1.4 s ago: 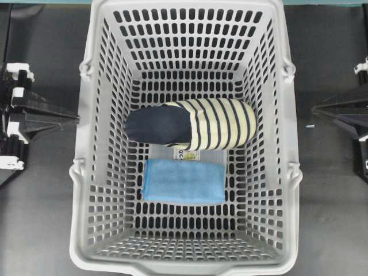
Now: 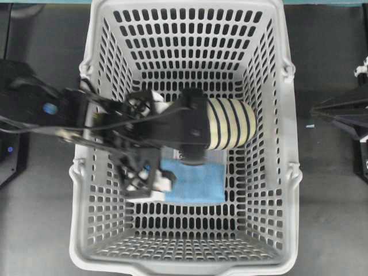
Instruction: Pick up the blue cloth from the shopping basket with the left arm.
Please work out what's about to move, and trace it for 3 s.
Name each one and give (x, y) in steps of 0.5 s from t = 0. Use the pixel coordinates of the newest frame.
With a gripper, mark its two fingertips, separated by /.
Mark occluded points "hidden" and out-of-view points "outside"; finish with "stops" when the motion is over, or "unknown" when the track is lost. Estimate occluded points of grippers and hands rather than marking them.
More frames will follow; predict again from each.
blue cloth: (183, 181) (183, 183) (182, 183) (181, 175) (179, 166) stops
robot's left gripper: (195, 140)/(195, 185) (204, 160)/(205, 202) (197, 173)/(197, 193) (206, 171)/(206, 182) (201, 158)/(202, 171) stops

